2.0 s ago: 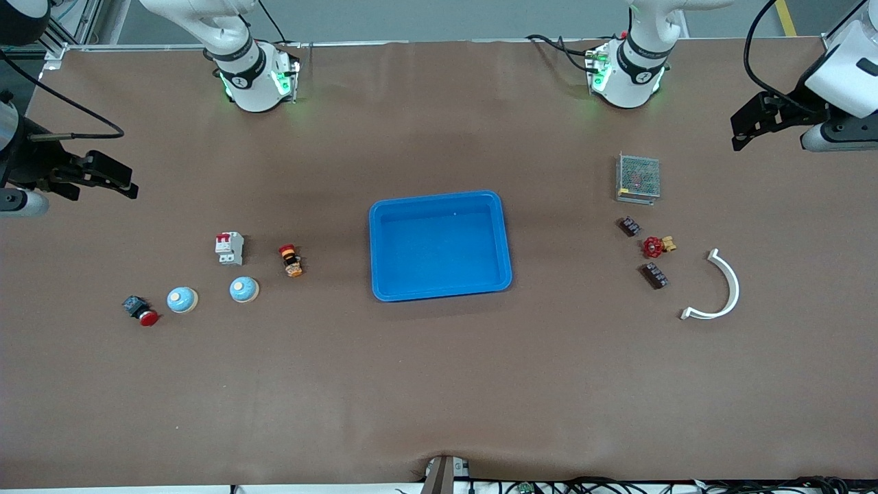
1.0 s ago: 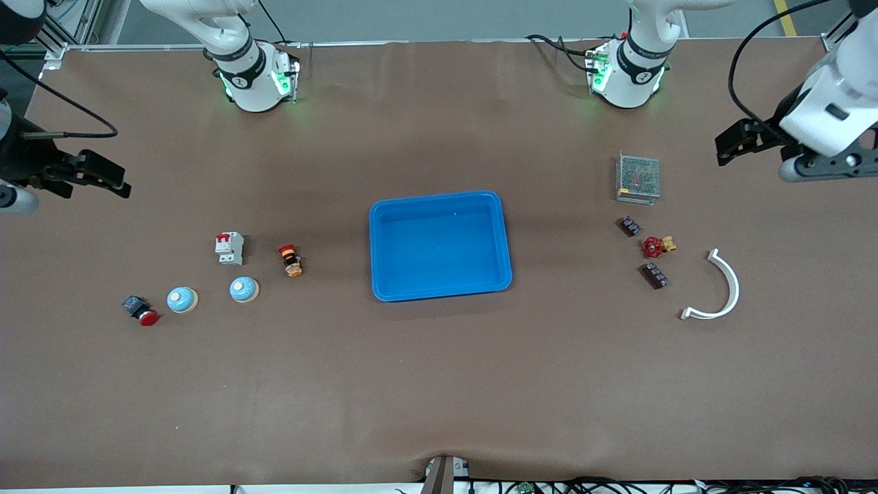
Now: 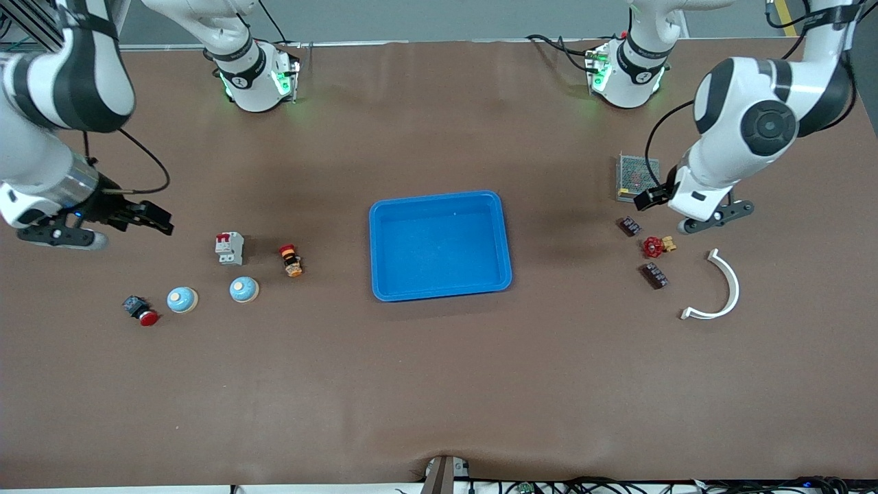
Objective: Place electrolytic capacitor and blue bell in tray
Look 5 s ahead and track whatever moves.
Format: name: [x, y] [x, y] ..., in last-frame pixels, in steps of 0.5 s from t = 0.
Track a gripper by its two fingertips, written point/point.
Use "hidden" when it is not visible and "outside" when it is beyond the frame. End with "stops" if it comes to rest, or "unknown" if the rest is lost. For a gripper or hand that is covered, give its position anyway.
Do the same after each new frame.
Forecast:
blue bell: [181, 299] [181, 299] [181, 299] [181, 299] [181, 299] [180, 300] [180, 303] [178, 304] [178, 305] [215, 304] [290, 292]
black electrolytic capacitor: [628, 226] [628, 226] [628, 226] [628, 226] [628, 227] [627, 231] [597, 234] [544, 230] [495, 225] [479, 220] [480, 221]
robot's left gripper: [643, 207]/[682, 193] [626, 221]/[654, 206] [623, 235]/[645, 221] [624, 239]/[644, 225] [629, 234]/[638, 227] [630, 238]/[640, 231] [598, 243]/[606, 234] [538, 237]/[545, 227] [494, 232]/[501, 222] [478, 227]/[485, 218] [480, 228]/[486, 218]
robot's right gripper: [128, 228]/[170, 231] [163, 261]/[200, 265] [151, 283]/[185, 288] [149, 297]/[183, 302] [159, 301]/[192, 306] [169, 302]/[201, 308] [167, 300]/[199, 306] [167, 298]/[198, 304] [169, 300]/[191, 306] [206, 300]/[225, 316] [285, 283]/[296, 306]

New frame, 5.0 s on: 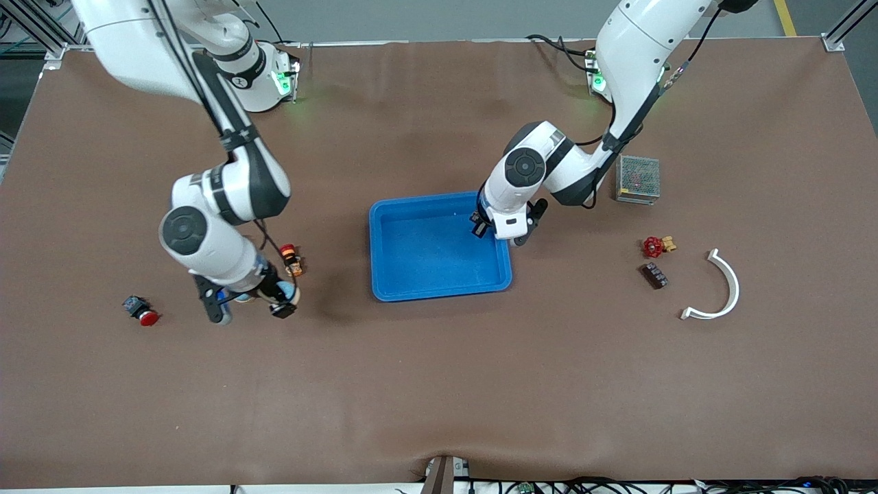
blue bell: [285, 294] [334, 275] [370, 263] [398, 256] [399, 270] stops
black electrolytic capacitor: [654, 276] [654, 276] [654, 276] [654, 276] hidden [654, 276] [654, 276] [654, 277] [641, 278] [629, 279] [604, 278]
robot's left gripper: [480, 228]/[486, 218] [477, 238]/[489, 218] [490, 248]/[507, 216] [549, 266]/[568, 234] [606, 281]/[626, 251] [639, 285]/[662, 259] [652, 286]/[674, 265] [650, 284]/[663, 270] [650, 282]/[658, 273] [643, 285]/[652, 276] [602, 282]/[609, 271]
robot's right gripper: [278, 285]/[290, 308] [337, 262]/[341, 289] [378, 245]/[379, 271] [397, 242]/[400, 267] [398, 257]/[400, 281] [399, 259]/[402, 286] [395, 256]/[402, 291] [337, 269]/[360, 300] [249, 287]/[281, 310] [225, 287]/[258, 300] [224, 285]/[260, 289]

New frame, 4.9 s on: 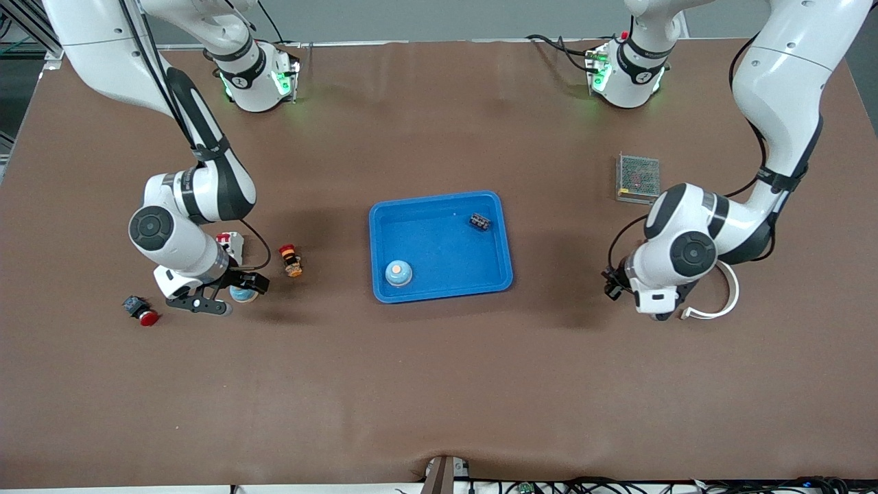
blue bell: [244, 290] [244, 290] [244, 290] [244, 290] [244, 290] [243, 290] [245, 291] [285, 275] [325, 259] [353, 247] [371, 239]
black electrolytic capacitor: [615, 280] [570, 270] [525, 260] [495, 255] [485, 255] stops
robot's left gripper: [612, 284]/[621, 274] [570, 273]/[576, 262] [524, 265]/[529, 253] [486, 259]/[491, 247] [478, 258]/[483, 247] [480, 263]/[486, 250] [477, 279]/[490, 247] [493, 284]/[508, 249] [522, 271]/[547, 238] [562, 263]/[594, 232] [614, 260]/[652, 231]
robot's right gripper: [226, 285]/[262, 290] [208, 291]/[244, 293] [209, 289]/[245, 291] [222, 290]/[256, 292] [223, 290]/[257, 293] [229, 290]/[255, 293] [234, 289]/[256, 296] [266, 278]/[283, 295] [317, 251]/[329, 273] [357, 231]/[365, 254] [384, 214]/[392, 236]

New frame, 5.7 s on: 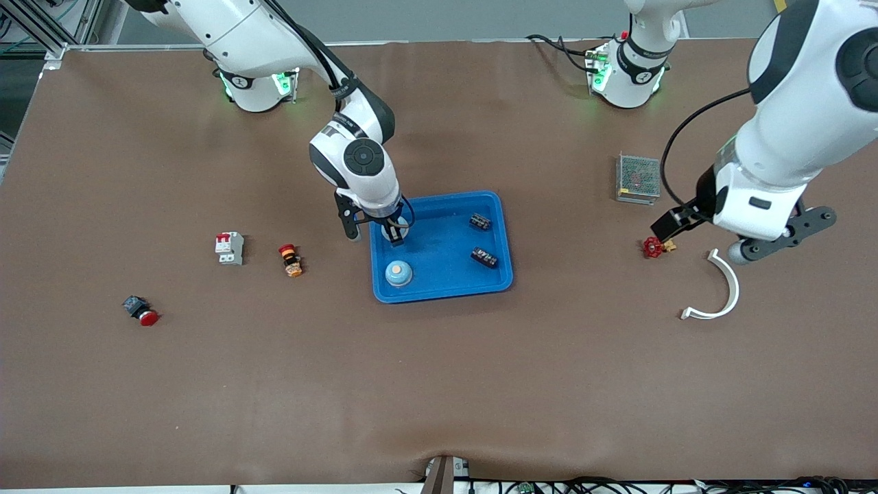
robot's left gripper: [663, 237]/[710, 215] [724, 192]/[783, 179] [765, 174]/[828, 167] [774, 167]/[837, 160] [768, 166]/[830, 160] [759, 170]/[821, 164] [754, 172]/[815, 167] stops
robot's right gripper: [389, 217]/[397, 239] [395, 223]/[403, 245] [388, 225]/[400, 255] [371, 236]/[385, 268] [322, 266]/[344, 295] [245, 292]/[273, 317] [169, 296]/[207, 312] [95, 247]/[142, 258] [41, 185]/[98, 194] [12, 146]/[76, 151] outside/[62, 152]

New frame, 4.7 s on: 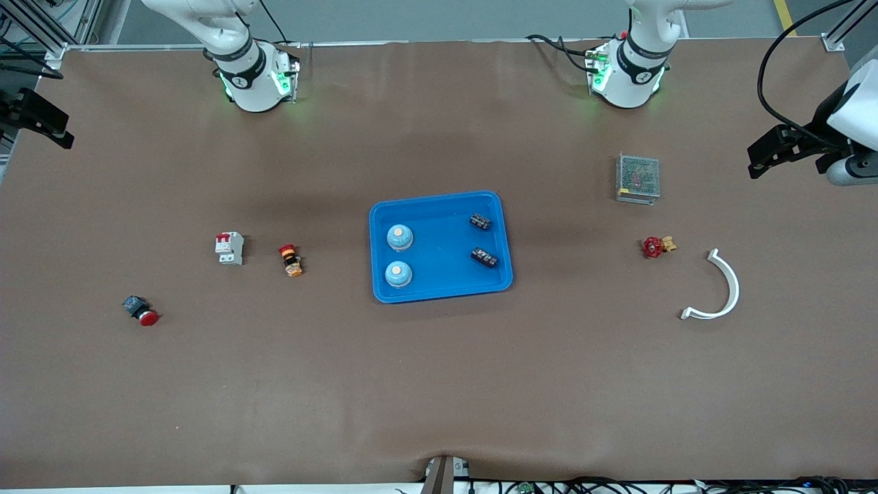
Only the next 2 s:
robot's left gripper: [754, 174]/[815, 169] [754, 174]/[816, 169] [753, 172]/[815, 167] [748, 164]/[809, 160] [741, 162]/[800, 159]
robot's right gripper: [5, 140]/[70, 145] outside/[63, 157] outside/[64, 160] [8, 160]/[71, 164] [17, 161]/[72, 163]

